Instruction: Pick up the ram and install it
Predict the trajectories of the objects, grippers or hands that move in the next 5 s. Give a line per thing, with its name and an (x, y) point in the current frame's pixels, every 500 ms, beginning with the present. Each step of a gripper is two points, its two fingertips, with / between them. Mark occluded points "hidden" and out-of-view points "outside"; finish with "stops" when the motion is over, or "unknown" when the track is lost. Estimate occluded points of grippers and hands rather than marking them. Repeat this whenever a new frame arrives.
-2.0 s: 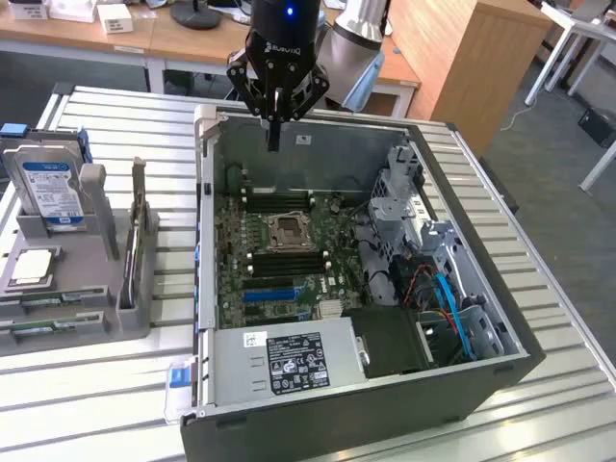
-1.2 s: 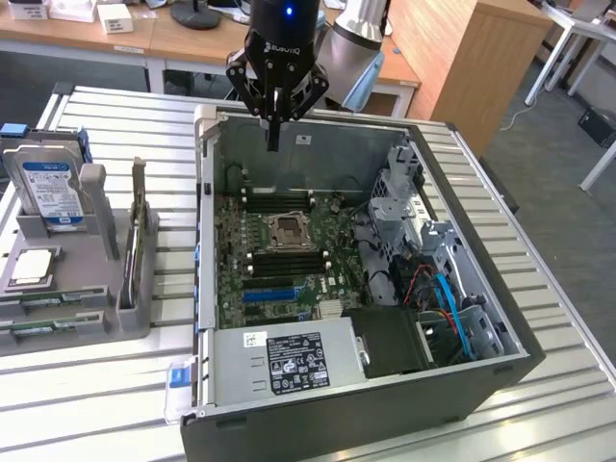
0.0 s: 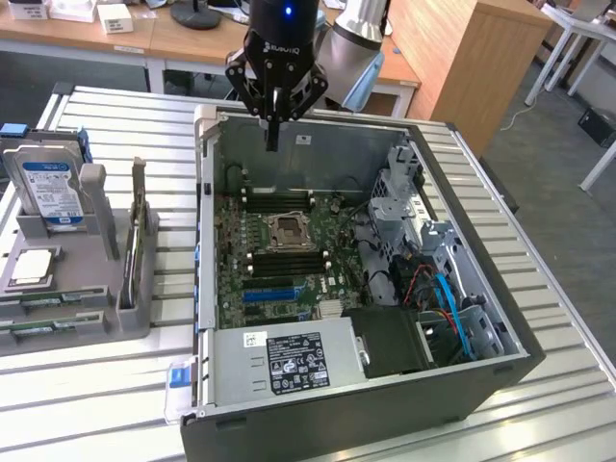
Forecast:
black two-finger gripper: (269, 150)/(274, 150) (261, 150)/(267, 150) (252, 149)/(258, 149) (241, 149)/(247, 149) (229, 148)/(235, 148) (216, 147)/(223, 147) (202, 147)/(209, 147) (188, 147)/(194, 147) (173, 146)/(180, 146) (157, 146)/(164, 146) (141, 145)/(148, 145)

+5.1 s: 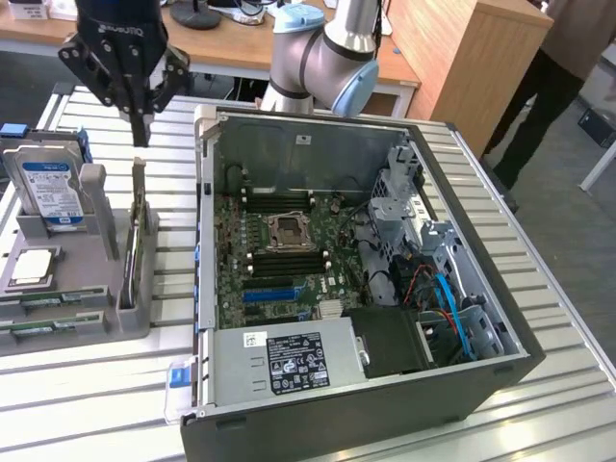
black two-finger gripper: (138, 145)/(144, 145) (121, 145)/(127, 145) (102, 144)/(109, 144) (83, 144)/(90, 144) (66, 144)/(74, 144) (50, 144)/(58, 144) (34, 143)/(43, 143) (18, 143)/(27, 143) (12, 143)/(21, 143) stops

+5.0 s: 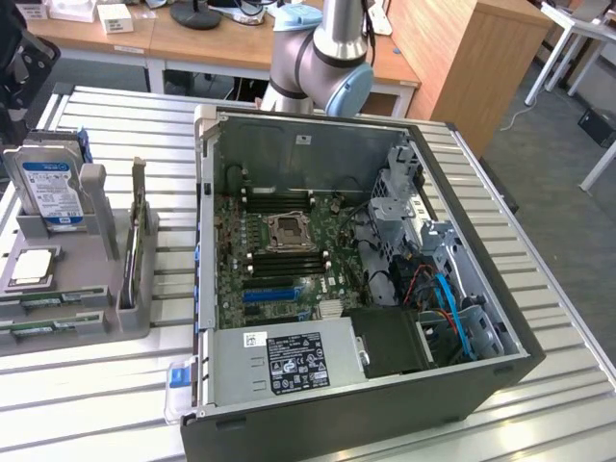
black two-finger gripper: (10, 143)/(18, 143) (5, 152)/(14, 152) (2, 159)/(10, 159) stops

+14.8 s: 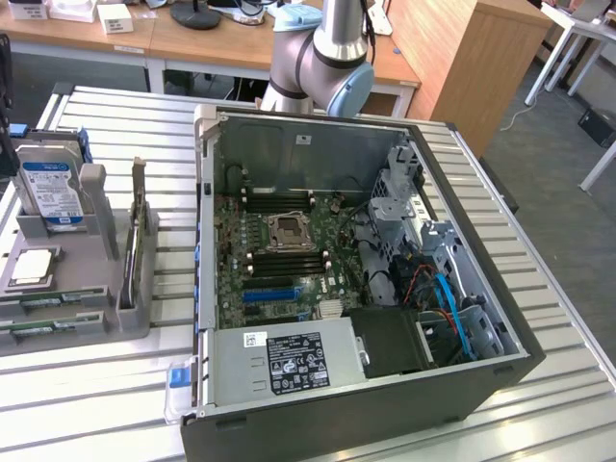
black two-finger gripper: (3, 175)/(6, 169) (4, 174)/(8, 165) (5, 172)/(9, 163) (5, 174)/(9, 164) (6, 175)/(10, 166) (7, 176)/(10, 166) (8, 178)/(12, 168) (9, 181)/(13, 171) (10, 186)/(15, 174) (11, 191)/(17, 176) (12, 195)/(19, 179)

